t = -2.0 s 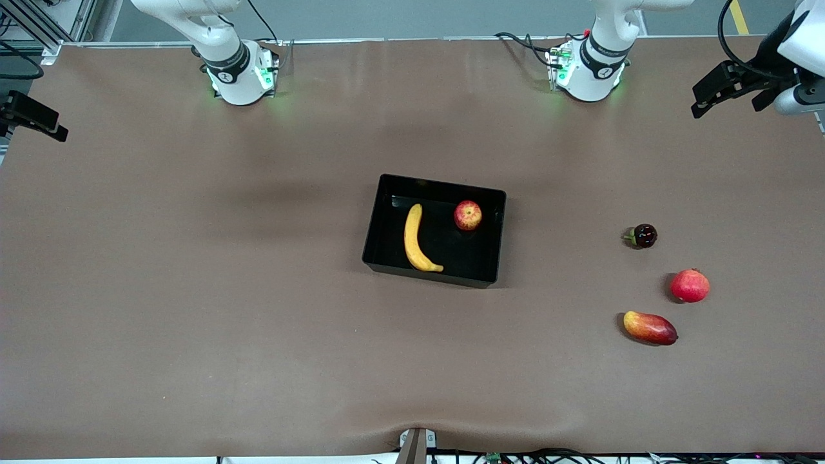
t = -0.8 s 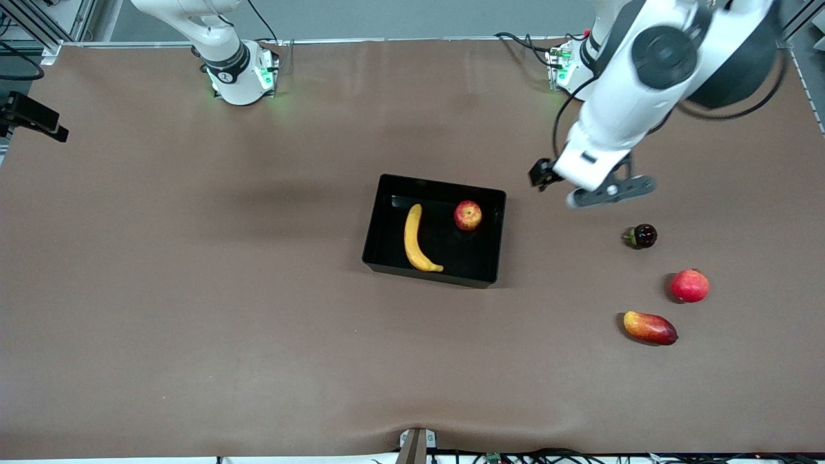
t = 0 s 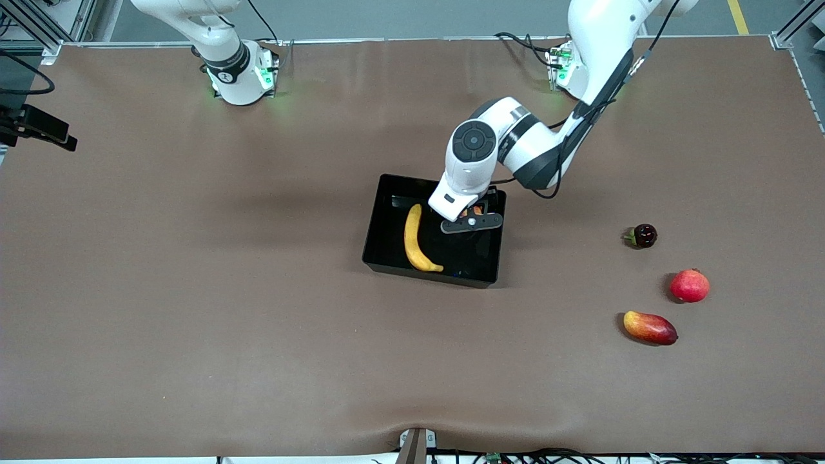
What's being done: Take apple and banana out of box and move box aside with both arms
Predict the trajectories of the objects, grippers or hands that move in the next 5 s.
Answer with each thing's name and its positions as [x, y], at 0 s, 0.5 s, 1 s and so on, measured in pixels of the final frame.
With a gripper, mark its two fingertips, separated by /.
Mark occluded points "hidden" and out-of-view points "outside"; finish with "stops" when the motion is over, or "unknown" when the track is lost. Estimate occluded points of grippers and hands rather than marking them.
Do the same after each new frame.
red-yellow apple: [468, 215] [468, 215] [468, 215] [469, 223] [531, 244] [608, 267] [651, 279] stops
robot's left gripper: [443, 212]/[479, 207] [446, 211]/[479, 207] [451, 212]/[482, 207] [451, 220]/[477, 214] [516, 240]/[547, 226] [619, 270]/[647, 256] [634, 279]/[659, 269] [635, 276]/[659, 268] [633, 281]/[666, 270] [602, 260]/[642, 251] [473, 216]/[513, 212]
robot's right gripper: [17, 141]/[73, 146] [17, 141]/[72, 145] [15, 141]/[71, 146] [15, 141]/[70, 146] [33, 153]/[87, 156] [38, 159]/[91, 162] [26, 145]/[82, 148] stops

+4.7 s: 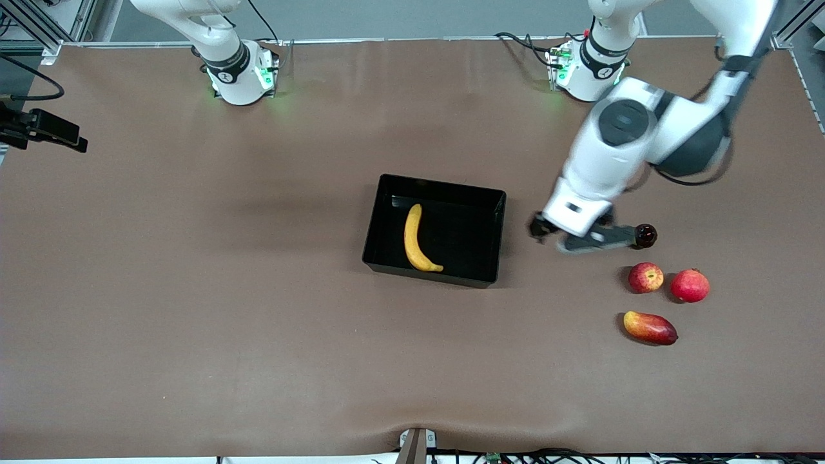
yellow banana: [416, 241] [416, 241] [416, 241] [416, 241] [416, 241] [422, 243] [469, 253] [532, 267] [584, 280] [597, 283] [596, 284]
robot's left gripper: [542, 241]/[583, 234] [442, 209]/[482, 207] [405, 217]/[440, 215] [399, 222]/[431, 221] [399, 227]/[426, 225] [403, 231]/[416, 230] [409, 226]/[424, 223] [482, 238]/[499, 234] [564, 252]/[582, 252] [584, 257]/[599, 261] [585, 261]/[599, 266]
robot's right gripper: [28, 144]/[84, 147] [28, 143]/[83, 147] [29, 144]/[84, 147] [30, 145]/[84, 148] [40, 154]/[93, 157] [68, 169]/[117, 171] [147, 197]/[187, 194] [253, 204]/[295, 207] [321, 223]/[359, 227] [349, 226]/[381, 229] [364, 228]/[370, 229]

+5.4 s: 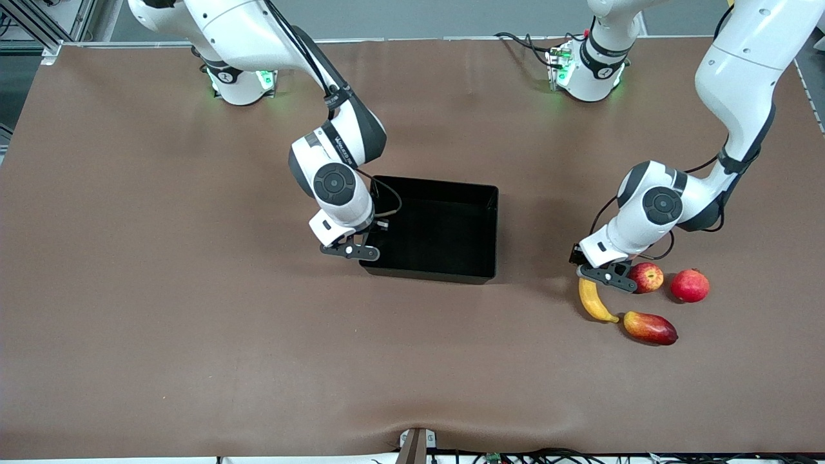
black box: [431, 229] [365, 241] [286, 246] [232, 244] [178, 242] stops
robot's left gripper: [579, 269]/[592, 274] [575, 274]/[599, 282] [623, 265]/[668, 270] [683, 225]/[740, 225] [720, 163]/[786, 158] [726, 133]/[790, 127] [712, 109]/[773, 104] [718, 112]/[780, 107] [740, 118]/[802, 111] [749, 120]/[811, 114] [752, 117]/[816, 109]
robot's right gripper: [365, 231]/[368, 231] [294, 233]/[297, 234] [213, 241]/[215, 242] [119, 247]/[121, 248] [113, 249]/[115, 249] [99, 248]/[122, 247] [43, 243]/[84, 234] outside/[53, 222] outside/[39, 158] [26, 144]/[82, 136] [50, 133]/[104, 138]

